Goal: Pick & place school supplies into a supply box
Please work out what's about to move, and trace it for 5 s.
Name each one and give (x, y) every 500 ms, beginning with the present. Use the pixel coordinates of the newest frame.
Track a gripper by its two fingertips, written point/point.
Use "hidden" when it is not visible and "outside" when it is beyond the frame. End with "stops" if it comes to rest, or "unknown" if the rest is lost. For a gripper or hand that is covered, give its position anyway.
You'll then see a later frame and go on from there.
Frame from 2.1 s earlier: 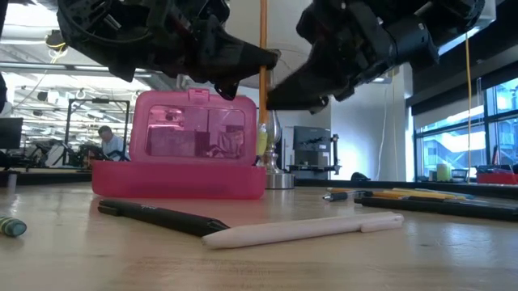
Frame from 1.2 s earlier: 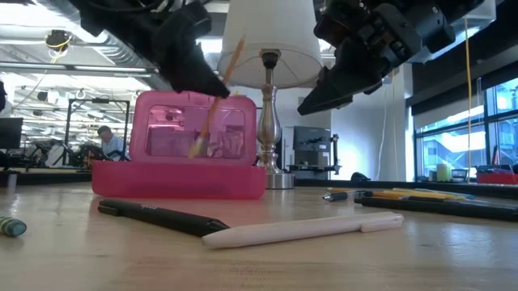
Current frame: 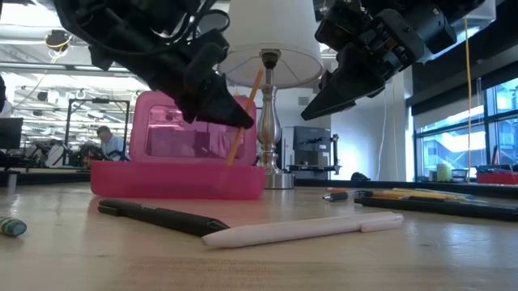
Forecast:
orange pencil with yellow eraser: (243, 124) (240, 118) (205, 130) (178, 129) (175, 145) hidden hidden hidden hidden hidden hidden
pink supply box: (181, 148) (175, 148) (175, 148) (172, 148) (172, 148) (169, 148) (166, 148) stops
robot's left gripper: (250, 126)/(250, 125) (248, 116)/(249, 116) (211, 131)/(212, 131) (191, 128)/(192, 128) (174, 155)/(174, 155) (173, 161)/(173, 161) (168, 177)/(169, 176) (169, 183)/(170, 182) (186, 179)/(189, 175) (190, 173)/(193, 166) (205, 119)/(193, 108)

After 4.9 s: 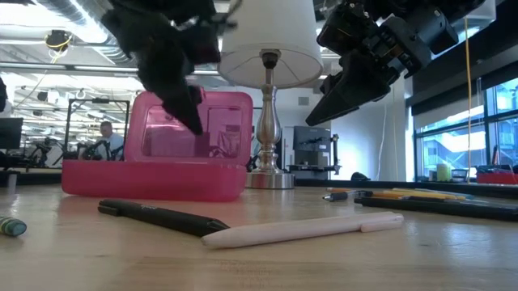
black pen: (163, 217) (163, 217) (163, 217) (163, 217) (163, 217) (175, 217) (173, 183) (172, 155) (172, 141) hidden hidden
robot's left gripper: (200, 130)/(192, 119) (189, 92)/(154, 77) (162, 59)/(109, 32) (166, 132)/(128, 126) (135, 210)/(100, 216) (126, 225)/(105, 229) (121, 201)/(112, 202) (149, 121)/(145, 122) (141, 155)/(138, 156) (150, 164)/(146, 166) (153, 162)/(150, 166)

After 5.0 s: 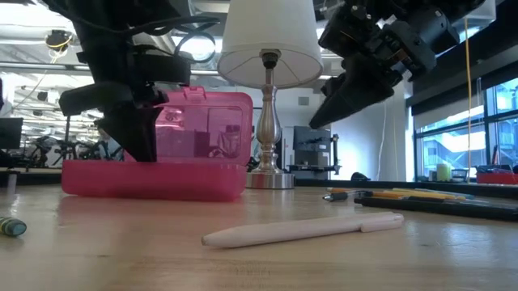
blue pen: (444, 193) (444, 193) (444, 193) (444, 193) (444, 193) (438, 193) (434, 193) (434, 193) (436, 193) (424, 191) (369, 146)
robot's left gripper: (153, 162)/(150, 166) (157, 160)/(149, 167) (167, 153)/(162, 161) (167, 153)/(162, 161) (168, 153)/(162, 161) (167, 153)/(162, 161) (167, 153)/(162, 161) (167, 153)/(162, 161) (167, 154)/(161, 162) (166, 155)/(160, 163) (193, 145)/(190, 150)
robot's right gripper: (321, 119)/(313, 124) (370, 131)/(376, 130) (412, 145)/(422, 140) (410, 169)/(421, 164) (425, 187)/(439, 184) (407, 183)/(420, 180) (401, 186)/(414, 184) (402, 194)/(415, 193) (407, 196)/(411, 195) (398, 189)/(400, 188) (339, 150)/(341, 150)

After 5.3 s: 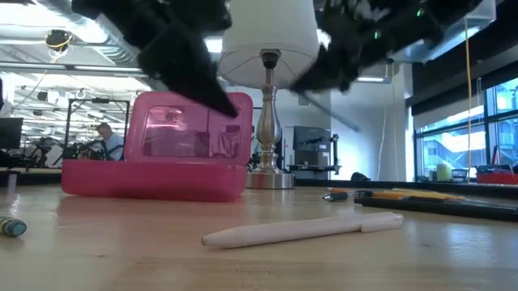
blue pen: (325, 110) hidden hidden (298, 1) (289, 6) (280, 28) (269, 54) (231, 101) (197, 137) (189, 143) (182, 150)
robot's left gripper: (239, 112)/(238, 113) (282, 51)/(281, 47) outside outside (302, 1)/outside (299, 12)/(299, 10) (280, 66)/(280, 65) (226, 140)/(226, 140) (187, 163)/(187, 163) (177, 158)/(176, 158) (160, 184)/(159, 184)
robot's right gripper: (290, 83)/(290, 85) outside outside outside outside outside (264, 17)/(262, 23) (280, 106)/(282, 110) (311, 132)/(315, 137) (331, 144)/(336, 147) (337, 149)/(342, 152)

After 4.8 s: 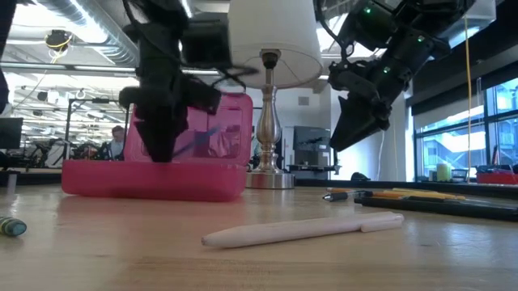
teal pencil: (6, 226) (6, 226) (6, 226) (6, 226) (6, 226) (6, 226) (6, 226) (7, 226) (9, 219) (12, 183) (58, 119)
robot's left gripper: (164, 175)/(163, 175) (159, 184)/(158, 184) (136, 166)/(134, 166) (134, 127)/(126, 125) (126, 130)/(95, 122) (108, 118)/(54, 99) (58, 209)/outside (17, 254)/outside outside (49, 187)/(47, 187) (140, 113)/(139, 112)
robot's right gripper: (331, 145)/(336, 148) (339, 150)/(343, 153) stops

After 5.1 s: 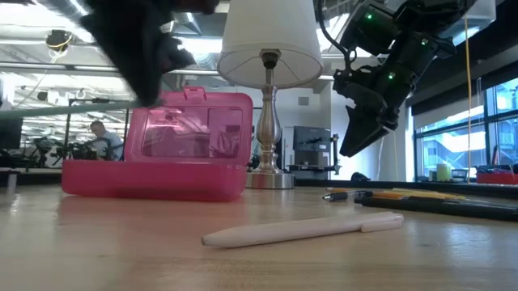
teal pencil: (65, 110) (149, 128) (163, 150) hidden hidden hidden hidden hidden hidden hidden hidden
robot's left gripper: (154, 105)/(153, 105) (229, 114)/(229, 114) (232, 143)/(232, 143) (216, 166)/(216, 167) (215, 172)/(215, 172) (217, 153)/(217, 153) (199, 96)/(196, 92) (168, 80)/(162, 74) (179, 83)/(156, 69) (133, 63)/(86, 25) (40, 89)/outside
robot's right gripper: (341, 152)/(346, 154) (341, 152)/(346, 153) (346, 158)/(350, 158) (354, 167)/(358, 167) (353, 167)/(357, 166) (353, 167)/(357, 166) (353, 167)/(357, 166) (353, 167)/(357, 166) (352, 166)/(357, 166) (338, 157)/(343, 158) (345, 166)/(351, 167)

